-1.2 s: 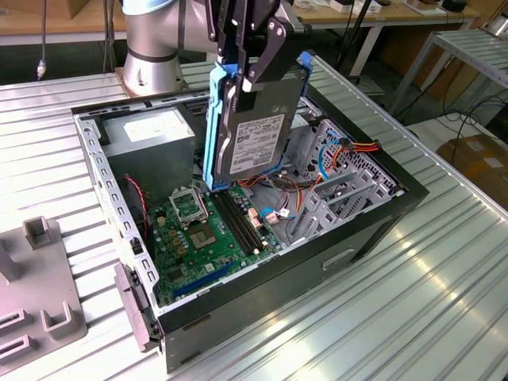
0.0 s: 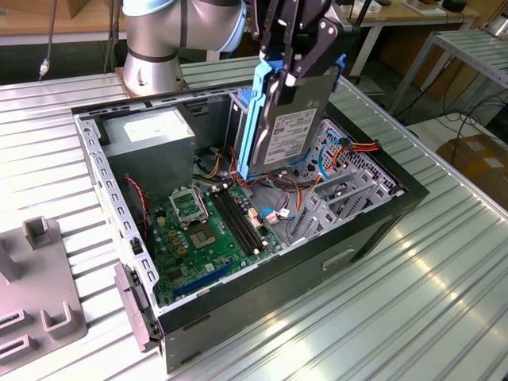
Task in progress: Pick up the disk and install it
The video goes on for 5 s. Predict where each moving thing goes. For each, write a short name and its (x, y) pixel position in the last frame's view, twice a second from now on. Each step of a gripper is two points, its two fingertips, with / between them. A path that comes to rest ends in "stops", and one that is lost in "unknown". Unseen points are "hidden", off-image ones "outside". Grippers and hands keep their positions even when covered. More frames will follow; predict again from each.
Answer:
hard disk in blue caddy: (289, 118) (299, 121) (310, 124) (320, 127) (331, 130) (332, 130) (333, 130) (333, 129) (335, 129) (336, 129) (343, 128)
gripper: (269, 89)/(283, 102) (279, 89)/(293, 102) (289, 97)/(304, 111) (301, 104)/(316, 117) (319, 100)/(334, 114) (322, 100)/(337, 113) (323, 100)/(338, 113) (324, 99)/(339, 112) (324, 99)/(339, 112) (327, 99)/(342, 112) (336, 98)/(351, 110)

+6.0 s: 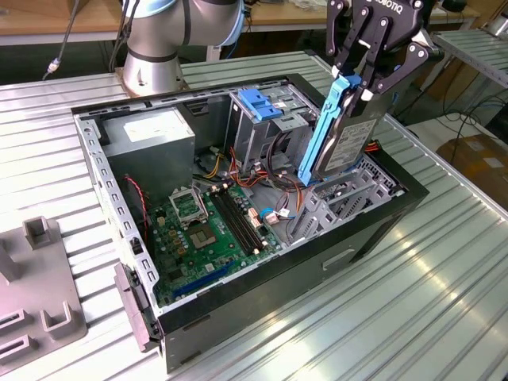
hard disk in blue caddy: (346, 129) (349, 131) (352, 132) (354, 133) (357, 133) (359, 134) (361, 138) (363, 141) (364, 144) (363, 148) (362, 150)
gripper: (338, 100)/(353, 113) (341, 103)/(356, 116) (343, 104)/(359, 116) (347, 103)/(362, 116) (350, 103)/(365, 115) (351, 105)/(367, 117) (354, 109)/(369, 121) (356, 112)/(371, 124) (358, 117)/(373, 130) (356, 120)/(372, 132) (356, 122)/(371, 134)

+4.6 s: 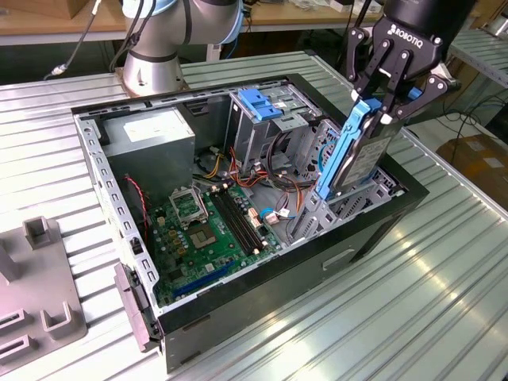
hard disk in blue caddy: (363, 148) (362, 150) (360, 153) (358, 157) (356, 161) (354, 165) (352, 169) (350, 173) (347, 177) (345, 182) (342, 186)
gripper: (356, 120)/(372, 133) (355, 122)/(370, 134) (354, 125)/(369, 137) (353, 129)/(367, 142) (351, 134)/(365, 147) (348, 140)/(362, 153) (346, 145)/(360, 158) (344, 151)/(357, 163) (342, 155)/(355, 167) (340, 159)/(353, 172) (337, 165)/(350, 178)

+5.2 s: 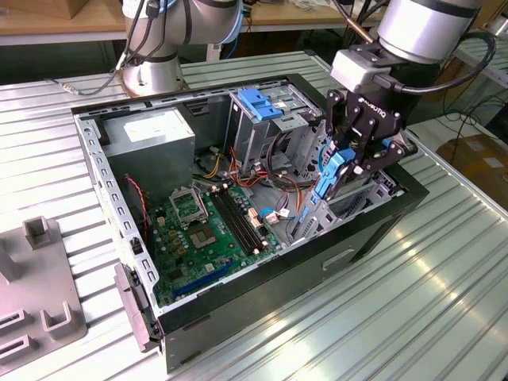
hard disk in blue caddy: (341, 188) (339, 191) (337, 195) (334, 198) (332, 202) (330, 205) stops
gripper: (336, 167)/(349, 180) (333, 174)/(345, 186) (332, 177)/(344, 189) (332, 177)/(344, 189) (330, 175)/(346, 191) (331, 177)/(344, 190) (336, 183)/(338, 185) stops

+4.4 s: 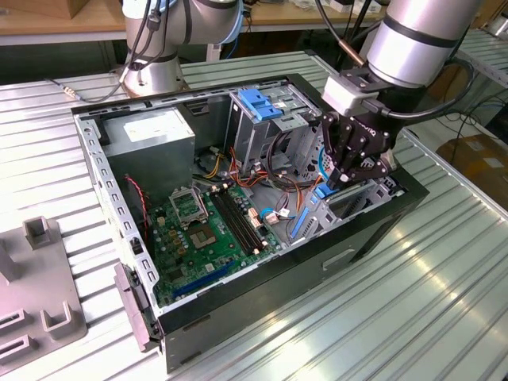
gripper: (336, 185)/(337, 185) (336, 185)/(336, 185) (337, 185)/(337, 185) (341, 183)/(341, 184) (346, 181)/(346, 181) (348, 180)/(348, 180) (349, 180)/(349, 180) (351, 178)/(351, 179) (353, 176)/(353, 176) (355, 175)/(355, 175) (359, 173)/(359, 173)

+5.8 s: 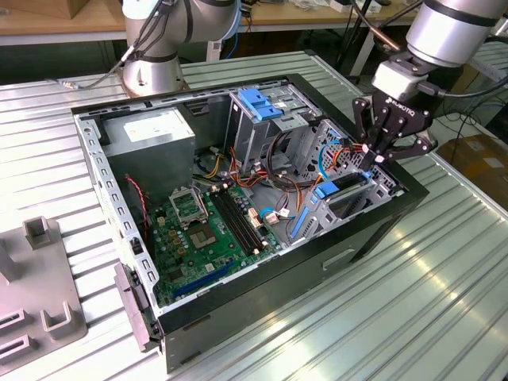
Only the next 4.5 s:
gripper: (367, 167)/(368, 167) (371, 161)/(372, 161) (370, 156)/(370, 156) (371, 155)/(371, 155) (371, 155)/(371, 155) (371, 155)/(371, 155) (371, 155)/(372, 155) (372, 154)/(372, 154) (373, 154)/(373, 154) (369, 152)/(378, 155)

